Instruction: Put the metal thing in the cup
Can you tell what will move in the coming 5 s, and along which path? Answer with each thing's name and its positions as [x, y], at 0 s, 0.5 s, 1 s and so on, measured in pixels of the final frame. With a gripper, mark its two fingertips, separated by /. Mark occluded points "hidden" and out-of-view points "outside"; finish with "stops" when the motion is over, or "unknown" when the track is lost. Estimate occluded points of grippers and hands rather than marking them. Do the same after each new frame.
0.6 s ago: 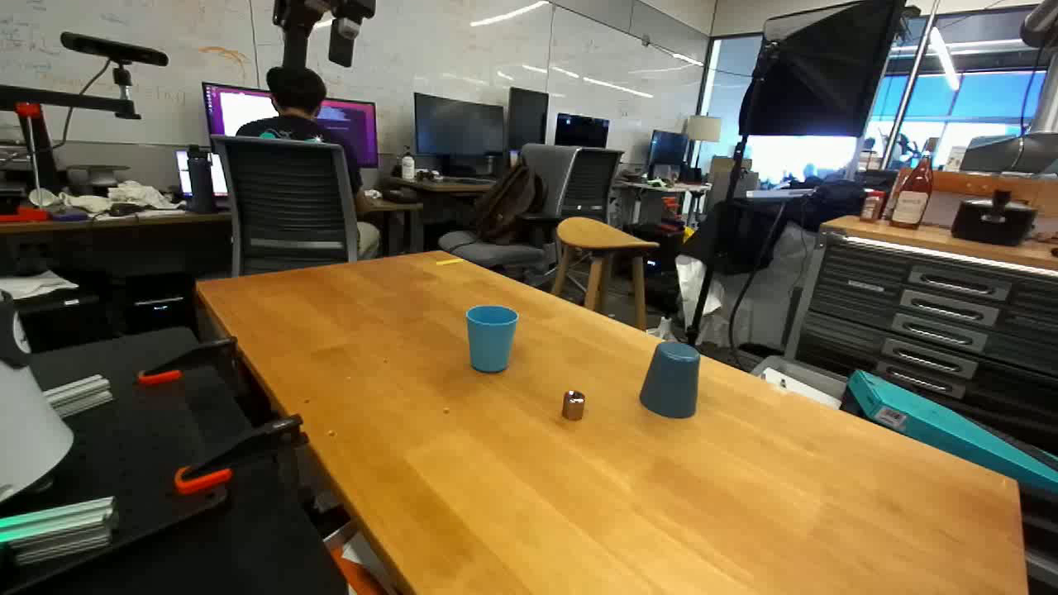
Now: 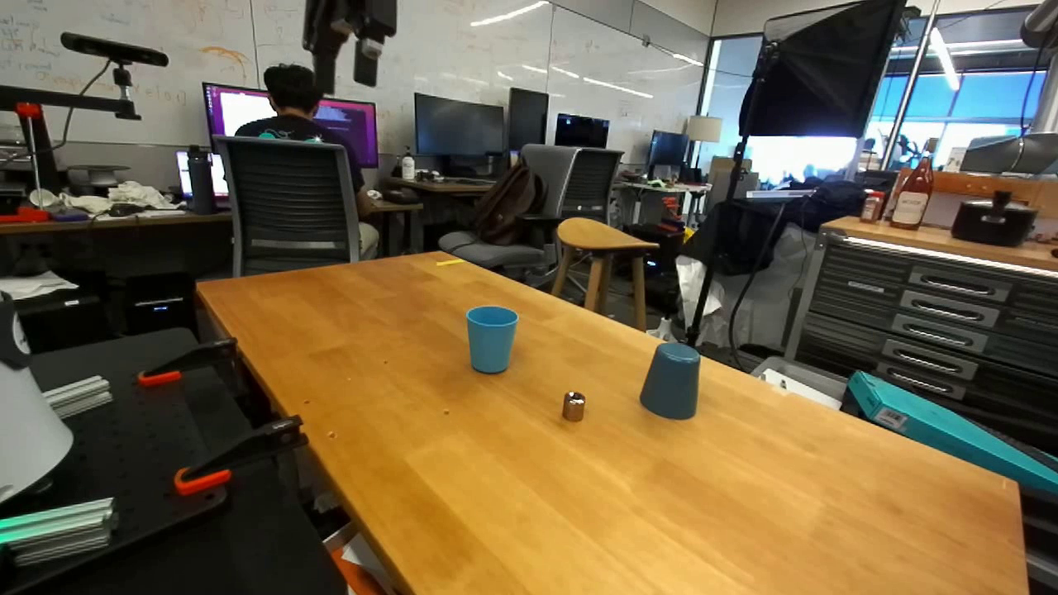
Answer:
small metal cylinder: [574, 405] [574, 405] [574, 405] [574, 405] [574, 405] [574, 405] [574, 405] [561, 383] [543, 344] [517, 295] [503, 286]
gripper: [370, 87]/[331, 96] [509, 214]/[480, 209] [535, 285]/[514, 271] [545, 355]/[540, 332] [571, 397]/[570, 367] [583, 425]/[581, 391] [571, 426]/[571, 401] [575, 419]/[575, 407] [546, 359]/[544, 349] [521, 307]/[519, 298] [502, 301]/[501, 292]

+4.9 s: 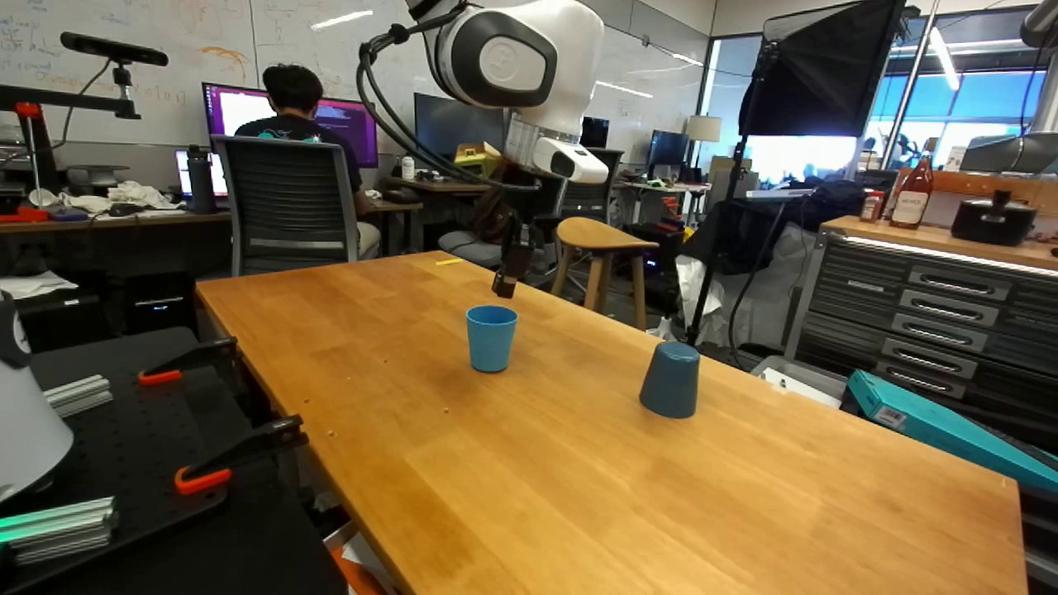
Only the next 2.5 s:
gripper: [505, 298]/[504, 290] [501, 317]/[500, 309] [503, 335]/[500, 318] [508, 319]/[508, 318] [527, 270]/[525, 267] [515, 220]/[507, 216]

